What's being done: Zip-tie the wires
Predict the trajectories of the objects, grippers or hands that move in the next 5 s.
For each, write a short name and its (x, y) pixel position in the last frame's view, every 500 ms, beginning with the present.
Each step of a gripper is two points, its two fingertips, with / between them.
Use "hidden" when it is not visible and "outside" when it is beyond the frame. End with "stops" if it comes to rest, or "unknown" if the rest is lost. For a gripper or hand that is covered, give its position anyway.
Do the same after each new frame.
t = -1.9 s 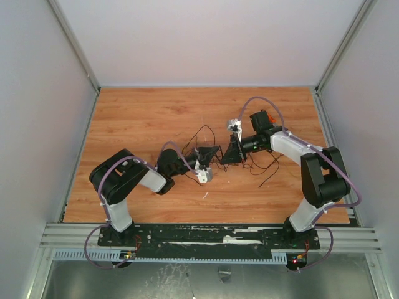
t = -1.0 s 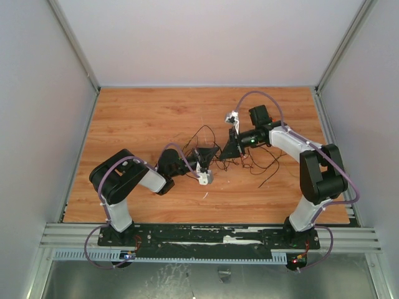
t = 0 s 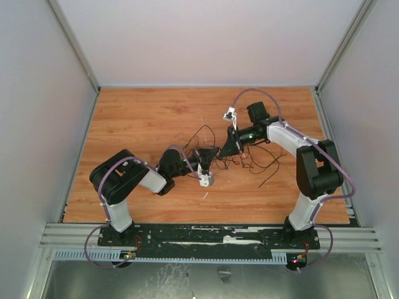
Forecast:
black zip tie: (219, 156) (219, 156) (219, 156) (220, 158) (221, 160) (221, 161) (221, 162) (221, 162) stops
left gripper: (219, 148)/(219, 149) (219, 148)/(219, 150) (219, 148)/(219, 150) (220, 150)/(219, 152) (220, 152)/(219, 154) (220, 153)/(219, 155) (220, 155)/(219, 156) stops
right gripper: (219, 156)/(220, 158) (218, 155)/(219, 157) (218, 155)/(219, 156) (218, 157)/(220, 159) (220, 161)/(221, 163) (220, 163)/(221, 164) (220, 163)/(221, 165) (221, 164)/(222, 167) (221, 164)/(223, 167) (221, 162)/(222, 165) (219, 159)/(221, 161)

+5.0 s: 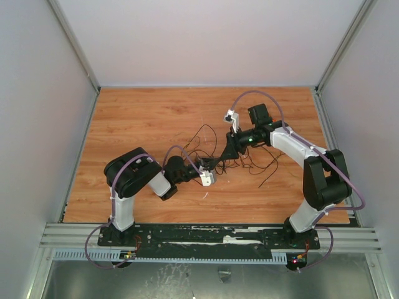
black zip tie: (221, 165) (219, 166) (215, 175) (213, 178) stops
right gripper: (219, 159)/(221, 161) (220, 159)/(221, 161) (220, 159)/(221, 161) (228, 138)/(242, 147) (233, 140)/(245, 154) (243, 136)/(239, 166) (236, 154)/(228, 180) (225, 176)/(220, 192) (219, 174)/(214, 192) (215, 172)/(211, 192) (213, 171)/(208, 192)

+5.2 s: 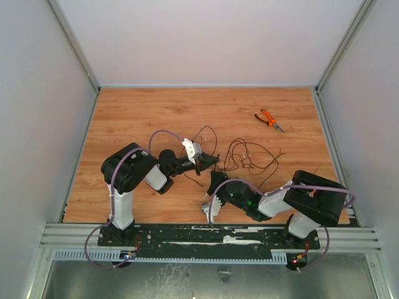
right gripper: (212, 171)/(208, 192) (210, 171)/(206, 193) (208, 174)/(205, 196) (207, 176)/(205, 197) (206, 177)/(206, 197) (206, 179)/(206, 194) (205, 181)/(206, 189) (203, 185)/(204, 190) (201, 188)/(202, 192) (198, 189)/(200, 192) (204, 183)/(206, 186)

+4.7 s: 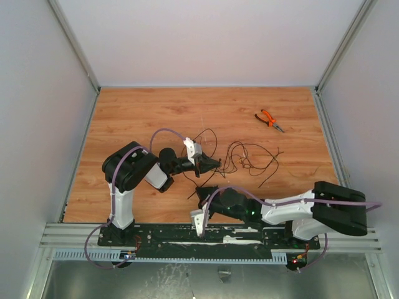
black zip tie: (207, 181) (218, 171) (220, 170) (222, 168) (223, 167) stops
left gripper: (221, 163)/(221, 165) (221, 161)/(221, 163) (222, 158)/(222, 160) (222, 156)/(222, 158) stops
right gripper: (196, 188)/(197, 190) (211, 180)/(212, 183) (217, 178)/(217, 181) (222, 176)/(222, 179) (224, 174)/(224, 176) stops

